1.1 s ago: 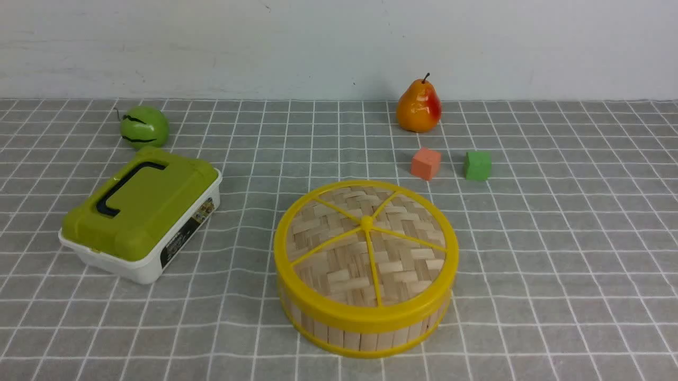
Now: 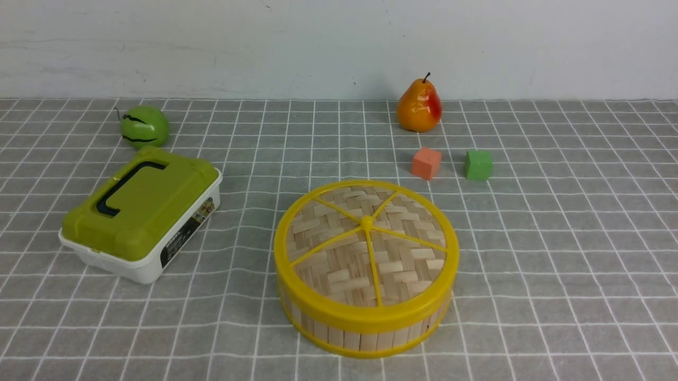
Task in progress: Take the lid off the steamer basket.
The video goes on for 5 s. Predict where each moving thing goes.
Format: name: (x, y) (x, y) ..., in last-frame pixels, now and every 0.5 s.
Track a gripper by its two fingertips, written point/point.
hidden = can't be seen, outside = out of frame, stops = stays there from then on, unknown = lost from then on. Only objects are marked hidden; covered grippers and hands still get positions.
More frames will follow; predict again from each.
woven bamboo steamer lid with yellow rim: (367, 252) (367, 252) (367, 252) (367, 252) (367, 252) (367, 252) (367, 252) (367, 252) (367, 252) (367, 238) (445, 211)
robot's right gripper: outside outside outside outside outside outside (501, 186)/(503, 185) (365, 217)/(389, 196) (347, 242)/(370, 223) (355, 228)/(361, 223) (403, 105)/(410, 100)

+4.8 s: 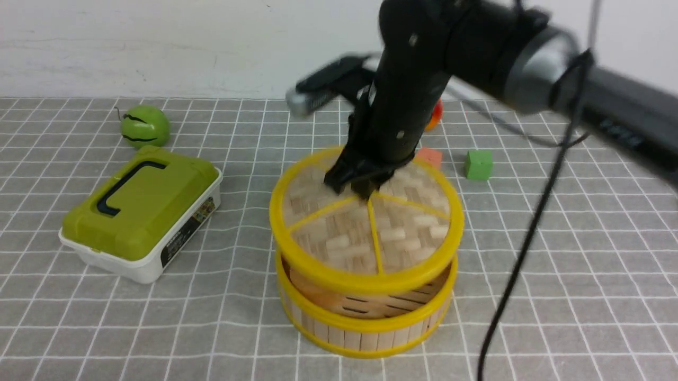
woven bamboo steamer lid with yellow rim: (367, 218) (562, 201) (581, 247) (567, 285) stops
robot's right gripper: (359, 188)/(365, 183) (560, 119)/(569, 115) (578, 247)/(586, 246) (568, 221)/(608, 215) outside outside outside outside outside outside outside

